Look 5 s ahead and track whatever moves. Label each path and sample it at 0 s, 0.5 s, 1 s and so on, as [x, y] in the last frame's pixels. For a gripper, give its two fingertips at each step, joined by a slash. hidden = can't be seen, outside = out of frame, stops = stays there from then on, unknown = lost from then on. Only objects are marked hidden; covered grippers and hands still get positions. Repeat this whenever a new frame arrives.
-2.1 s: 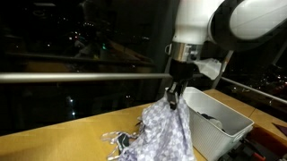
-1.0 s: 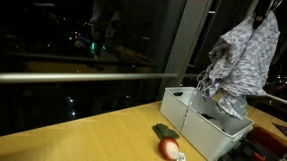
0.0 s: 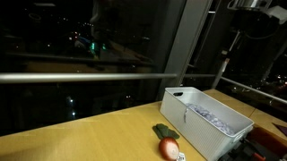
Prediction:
red plush radish with green leaves: [168, 143] [168, 143] [168, 143] [168, 143] [168, 143] [167, 141] [166, 140] [178, 116] [204, 91] [214, 92] [207, 114]
gripper: [227, 58]/[221, 61] [185, 88]/[180, 97] [159, 125]/[151, 141] [165, 118]/[157, 132] [175, 125]/[170, 139] [174, 136]/[168, 151] [169, 143]/[166, 151] [177, 117]/[176, 119] [208, 91]/[206, 92] [216, 92]/[214, 93] [217, 98]/[212, 103]

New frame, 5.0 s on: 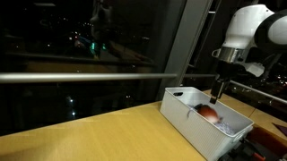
red plush radish with green leaves: [207, 114] [201, 111] [201, 115] stops
gripper: [217, 98]/[212, 103] [214, 103]/[208, 110] [206, 98]/[200, 105] [193, 95]/[189, 105] [182, 111]/[183, 125] [184, 104]/[191, 116] [184, 104]/[194, 116] [179, 108]/[190, 119] stops

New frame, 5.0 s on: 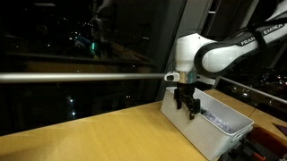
lilac checkered cloth: [211, 121] [212, 121] [214, 121] [216, 121] stops
gripper: [180, 109]/[191, 118] [183, 113]/[189, 118] [188, 116]/[188, 116] [191, 114]/[191, 114] [203, 100]/[203, 100] [206, 93]/[209, 94] [197, 101]/[208, 106] [192, 106]/[206, 114] [193, 110]/[205, 116] [195, 114]/[206, 120] [198, 117]/[203, 121]

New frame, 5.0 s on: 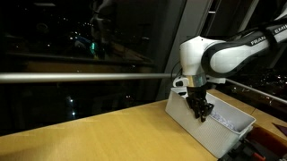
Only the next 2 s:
gripper: [198, 117]/[203, 121] [200, 113]/[203, 115] [205, 105]/[208, 107] [209, 107]/[214, 110] [209, 106]/[216, 110]

